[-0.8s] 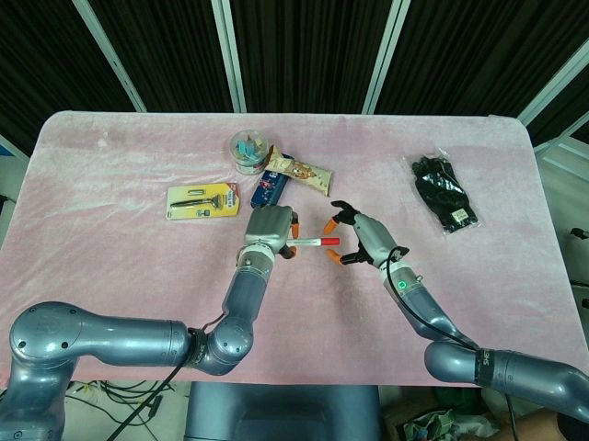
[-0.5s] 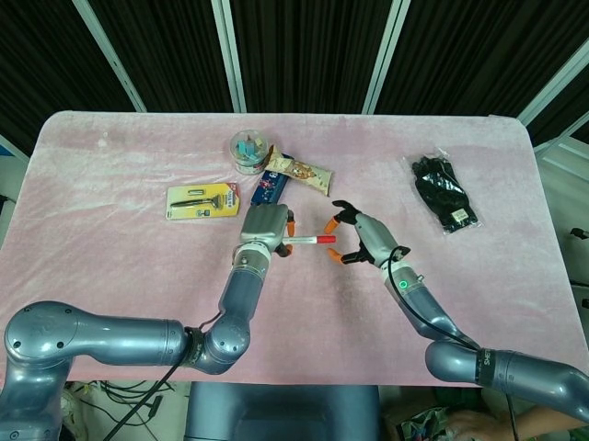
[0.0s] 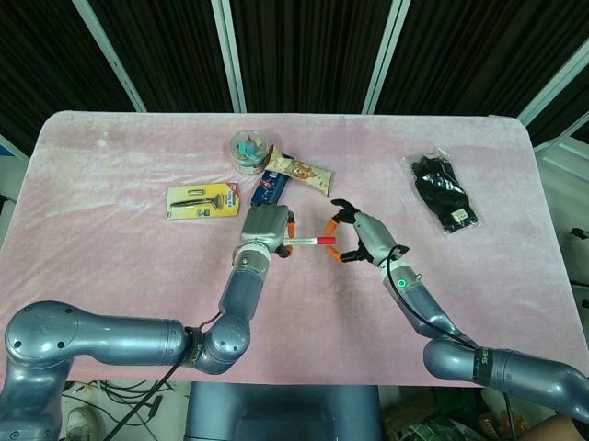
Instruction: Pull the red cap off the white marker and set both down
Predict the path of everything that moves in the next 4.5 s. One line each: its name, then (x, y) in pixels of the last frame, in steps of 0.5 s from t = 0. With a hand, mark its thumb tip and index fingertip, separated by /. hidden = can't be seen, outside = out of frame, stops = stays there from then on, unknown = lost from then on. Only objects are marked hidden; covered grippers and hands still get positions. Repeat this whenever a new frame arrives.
white marker: (302, 242) (303, 243) (305, 242) (300, 243) (291, 238) (251, 245) (236, 252) stops
red marker cap: (326, 241) (328, 241) (329, 240) (339, 236) (359, 229) (364, 247) (356, 275) (349, 293) stops
left robot hand: (289, 245)/(291, 237) (291, 246)/(293, 239) (292, 245)/(293, 238) (288, 245)/(289, 238) (279, 240)/(280, 232) (241, 248)/(242, 240) (227, 262)/(230, 225) (228, 259)/(232, 198) (207, 245)/(220, 182) (121, 286)/(123, 222)
right robot hand: (328, 245)/(326, 236) (329, 244)/(328, 236) (331, 243)/(330, 235) (341, 241)/(340, 232) (360, 233)/(360, 225) (364, 251)/(365, 243) (356, 276)/(361, 242) (378, 263)/(390, 207) (463, 222)/(490, 162) (514, 265)/(549, 202)

